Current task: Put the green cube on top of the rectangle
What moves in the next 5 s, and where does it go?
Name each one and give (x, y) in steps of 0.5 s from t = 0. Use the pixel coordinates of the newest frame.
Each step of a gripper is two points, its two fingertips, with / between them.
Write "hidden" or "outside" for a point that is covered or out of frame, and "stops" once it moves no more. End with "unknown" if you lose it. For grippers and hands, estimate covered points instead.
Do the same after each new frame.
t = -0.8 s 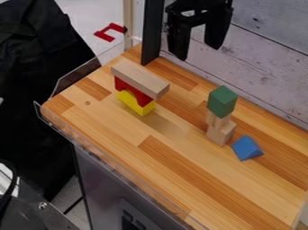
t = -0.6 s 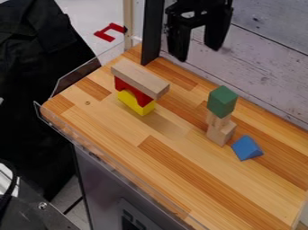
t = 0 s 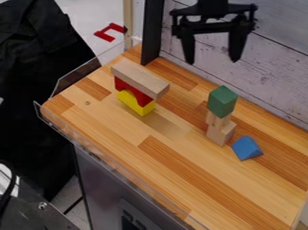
green cube: (222, 101) (222, 101) (222, 101) (223, 102) (224, 102) (225, 103) (221, 95) (193, 41) (154, 39) (144, 50) (138, 59)
black robot gripper: (191, 63)/(235, 61) (206, 60)/(249, 66) (207, 78)/(248, 89) (208, 89)/(245, 102) (209, 97)/(241, 108) (211, 104)/(237, 114) (205, 97)/(231, 106) (176, 44)/(205, 51) (137, 40)/(166, 45) (128, 52)/(156, 55) (123, 62)/(150, 64)

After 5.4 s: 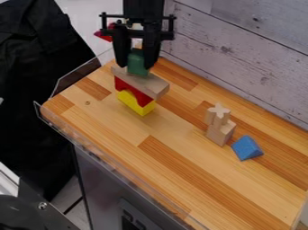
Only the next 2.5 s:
black robot gripper: (122, 67)/(149, 68) (122, 68)/(150, 70) (117, 67)/(153, 69) (135, 48)/(176, 54) (168, 18)/(212, 28) (210, 57)/(255, 69)

